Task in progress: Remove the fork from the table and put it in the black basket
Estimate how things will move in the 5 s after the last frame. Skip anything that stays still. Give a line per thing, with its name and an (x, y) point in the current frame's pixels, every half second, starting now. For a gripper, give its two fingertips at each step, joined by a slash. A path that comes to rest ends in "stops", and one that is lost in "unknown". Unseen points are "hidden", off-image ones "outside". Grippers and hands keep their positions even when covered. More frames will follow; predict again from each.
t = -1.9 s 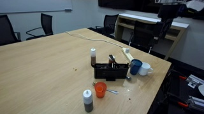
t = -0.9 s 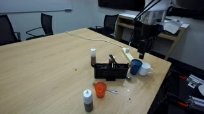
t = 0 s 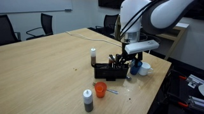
gripper: (135, 67)/(122, 70) (131, 68)/(118, 70) (129, 71)/(115, 72) (117, 78)/(105, 75) (112, 80)/(101, 75) (112, 82)/(102, 77) (108, 87)/(100, 80) (108, 88)/(100, 80) (108, 89)/(101, 81) (108, 91)/(101, 82) (107, 91)/(100, 83)

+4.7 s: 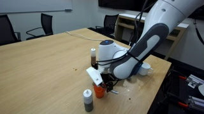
silver fork: (106, 89) (106, 89) (105, 87) (102, 85) (100, 85) (94, 85) (89, 82) (84, 78) (75, 76) (66, 70) (71, 62)
orange plastic cup: (99, 90) (98, 91) (98, 91) (97, 91) (96, 93) (92, 94) (93, 93) stops
gripper: (108, 91)/(101, 83) (106, 92)/(99, 83) (103, 89)/(99, 84) (101, 87)/(99, 85) (100, 87)/(99, 86) (94, 89)/(94, 88) (88, 83)/(87, 82) (86, 80)/(85, 79) (75, 77)/(74, 76) (65, 71)/(64, 70) (69, 64)/(68, 62)

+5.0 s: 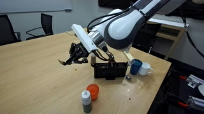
silver fork: (71, 62) (77, 61) (84, 59) (81, 53) (87, 46) (89, 51) (92, 58) (92, 60) (93, 62) (94, 63) (94, 64)
gripper: (69, 64)/(68, 62) (79, 60)/(78, 59) (80, 61)/(79, 59) (79, 53)/(79, 52) (86, 44)/(85, 43) (88, 49)/(88, 48) (90, 56)/(90, 55) (90, 57)/(90, 57) (91, 59)/(90, 58) (92, 60)/(92, 59) (93, 61)/(93, 60)

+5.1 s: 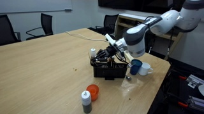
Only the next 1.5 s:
gripper: (93, 61)/(93, 60) (96, 62)/(95, 57) (98, 64)/(96, 56) (97, 63)/(94, 55)

